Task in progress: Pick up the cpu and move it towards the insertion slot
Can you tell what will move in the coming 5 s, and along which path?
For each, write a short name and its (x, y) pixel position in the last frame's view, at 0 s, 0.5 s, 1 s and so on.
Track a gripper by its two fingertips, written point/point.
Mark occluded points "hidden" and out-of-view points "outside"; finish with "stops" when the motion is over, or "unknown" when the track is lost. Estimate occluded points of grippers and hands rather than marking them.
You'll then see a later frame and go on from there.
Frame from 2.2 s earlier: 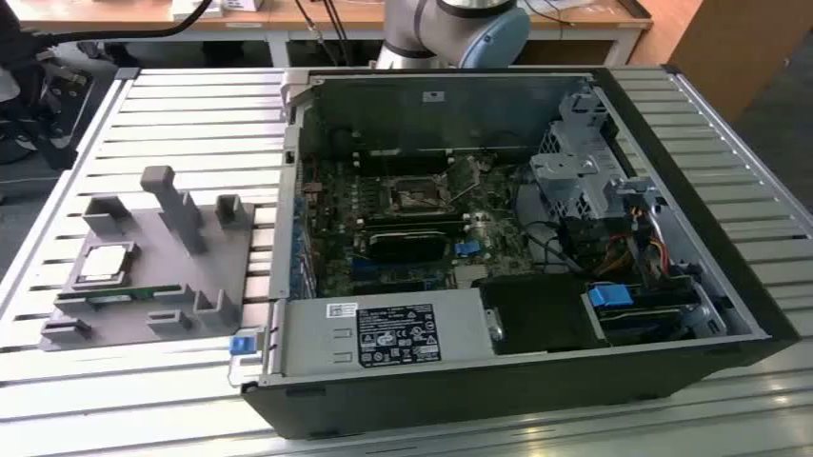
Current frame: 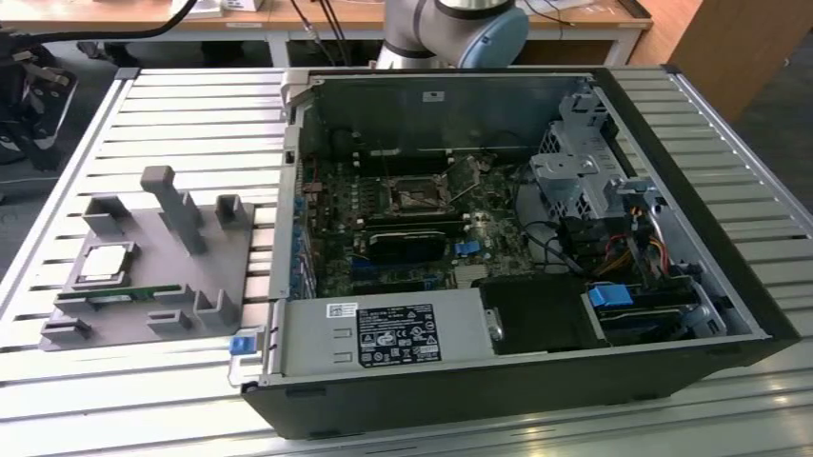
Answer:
gripper: (49, 162)/(49, 162) (42, 163)/(41, 163) (34, 163)/(33, 163) (38, 165)/(26, 166) (52, 170)/(17, 171) (62, 175)/(7, 178) (67, 180)/(5, 184) (69, 186)/(8, 189) (70, 191)/(9, 194) (71, 195)/(9, 197) (72, 200)/(11, 202)

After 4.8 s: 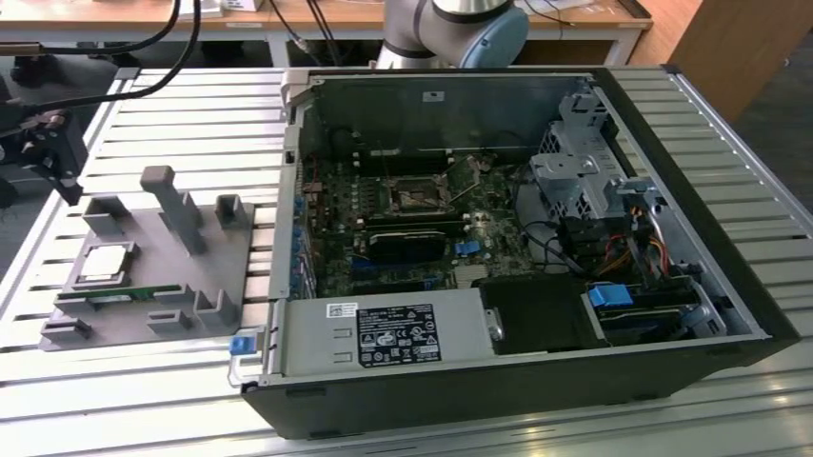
gripper: (71, 198)/(10, 200) (73, 203)/(13, 205) (77, 206)/(18, 209) (82, 210)/(24, 213) (86, 213)/(29, 217) (93, 216)/(29, 221) (96, 220)/(33, 224) (99, 223)/(37, 228) (101, 227)/(40, 231) (104, 230)/(43, 235) (108, 236)/(48, 241)

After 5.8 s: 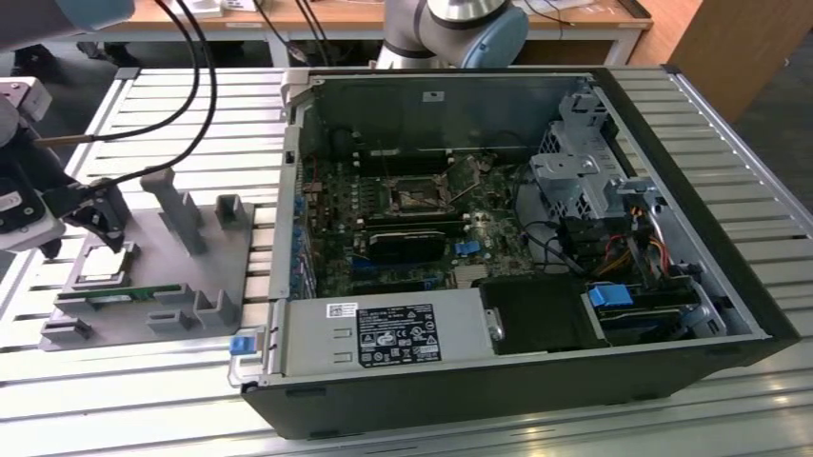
gripper: (115, 246)/(57, 251) (117, 248)/(59, 253) (118, 251)/(61, 255) (119, 253)/(63, 258) (121, 255)/(65, 260) (123, 257)/(67, 262) (124, 258)/(69, 263) stops

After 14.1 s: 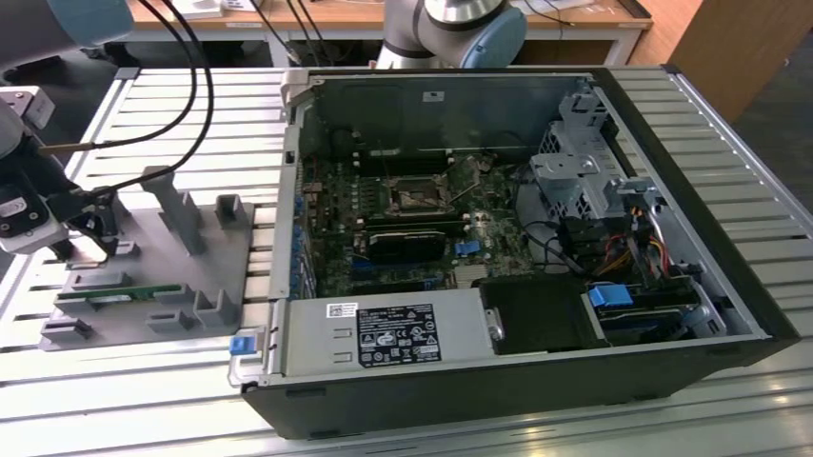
square silver CPU: (89, 248) (87, 246) (86, 245) (85, 244) (84, 243) (84, 242) (83, 242) (83, 241) (80, 238) stops

